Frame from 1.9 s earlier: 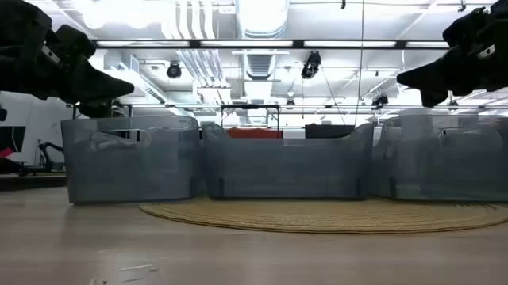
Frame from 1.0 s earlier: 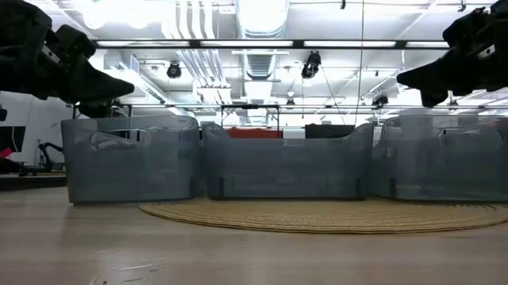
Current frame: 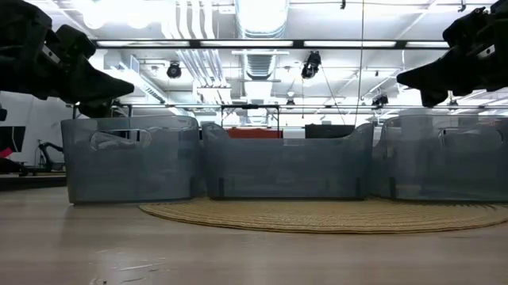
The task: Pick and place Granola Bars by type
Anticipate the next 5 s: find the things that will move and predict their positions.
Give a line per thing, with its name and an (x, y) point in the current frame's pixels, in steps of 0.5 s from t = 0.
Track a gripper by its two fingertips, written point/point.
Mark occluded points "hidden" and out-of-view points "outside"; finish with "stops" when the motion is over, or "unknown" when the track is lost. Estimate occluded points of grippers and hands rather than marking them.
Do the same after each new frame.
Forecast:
robot's left gripper: (133, 101)/(133, 101) (133, 101)/(133, 101) (133, 101)/(133, 101) (139, 81)/(139, 81) (143, 50)/(143, 50) outside outside outside outside outside outside
robot's right gripper: (398, 79)/(398, 79) (396, 80)/(396, 80) (395, 81)/(395, 81) (394, 75)/(394, 75) (394, 50)/(394, 50) outside outside outside outside outside outside

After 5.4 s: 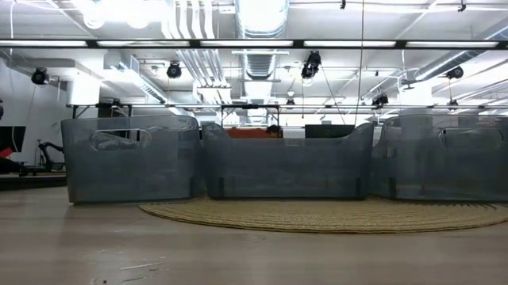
robot's left gripper: outside outside outside (183, 7)/(183, 7) (184, 31)/(184, 31) (189, 40)/(189, 40) stops
robot's right gripper: outside outside (321, 3)/(321, 3) (325, 25)/(325, 25) (330, 65)/(330, 65) (333, 71)/(333, 71) (333, 71)/(333, 71) (332, 71)/(332, 71) (331, 70)/(331, 70) (337, 73)/(337, 73) (338, 74)/(338, 74)

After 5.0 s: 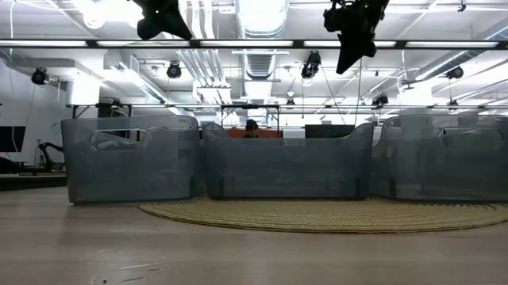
robot's left gripper: (190, 38)/(190, 38) (190, 38)/(190, 38) (190, 38)/(190, 38) (190, 38)/(190, 38) (190, 39)/(190, 39) (186, 60)/(186, 60) (181, 79)/(181, 79) stops
robot's right gripper: (338, 74)/(338, 74) (338, 74)/(338, 74) (337, 73)/(337, 74) (337, 73)/(337, 73) (341, 81)/(341, 81) (349, 95)/(349, 95) (349, 96)/(349, 96) (347, 95)/(347, 95) (347, 97)/(347, 97) (362, 115)/(362, 115) (365, 117)/(365, 117)

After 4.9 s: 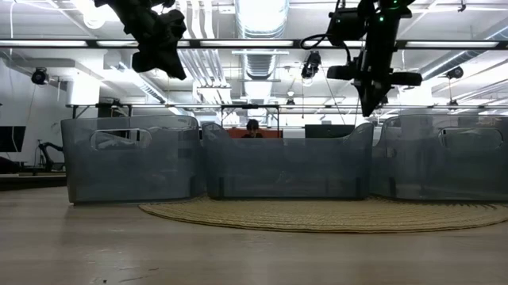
robot's right gripper: (365, 117)/(365, 117) (365, 117)/(365, 117) (364, 117)/(365, 117) (364, 117)/(364, 117) (364, 117)/(364, 117) (364, 117)/(364, 117) (365, 118)/(365, 118) (375, 130)/(375, 130) (355, 130)/(370, 132) (352, 129)/(372, 132) (328, 120)/(345, 127)

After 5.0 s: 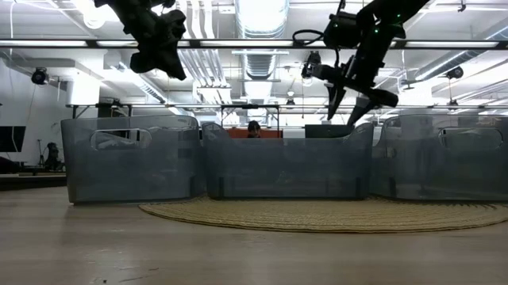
robot's left gripper: (183, 78)/(183, 78) (183, 78)/(183, 78) (179, 78)/(179, 78) (179, 78)/(179, 78) (179, 78)/(179, 78) (179, 78)/(179, 78) (179, 78)/(179, 78) (179, 78)/(179, 78) (179, 78)/(179, 78) (179, 78)/(179, 78) (175, 88)/(175, 88)
robot's right gripper: (328, 120)/(345, 127) (319, 105)/(333, 113) (318, 93)/(330, 101) (334, 103)/(337, 110) (318, 102)/(310, 105) (318, 125)/(305, 126) (321, 159)/(308, 161) (307, 165)/(295, 164) (314, 171)/(302, 170) (315, 177)/(304, 175) (320, 186)/(308, 184)

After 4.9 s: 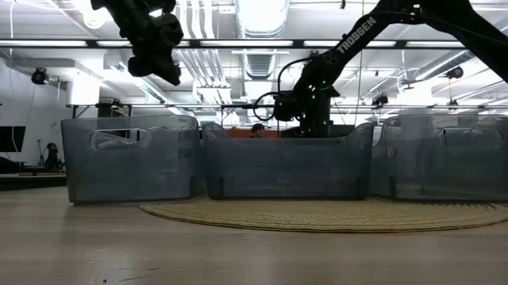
robot's left gripper: (177, 84)/(177, 84) (179, 87)/(179, 87) (180, 87)/(180, 87) (180, 86)/(180, 86) (180, 86)/(180, 86) (180, 86)/(180, 86) (180, 86)/(180, 86) (180, 86)/(180, 86) (181, 84)/(181, 84) (186, 72)/(186, 72) (186, 71)/(186, 71)
robot's right gripper: (319, 185)/(307, 183) (320, 187)/(308, 185) (320, 187)/(308, 185) (320, 187)/(308, 185) (321, 188)/(315, 187) (319, 188)/(316, 188) (319, 188)/(316, 188) (320, 188)/(317, 188) (322, 174)/(319, 173) (311, 128)/(309, 127) (310, 76)/(309, 75)

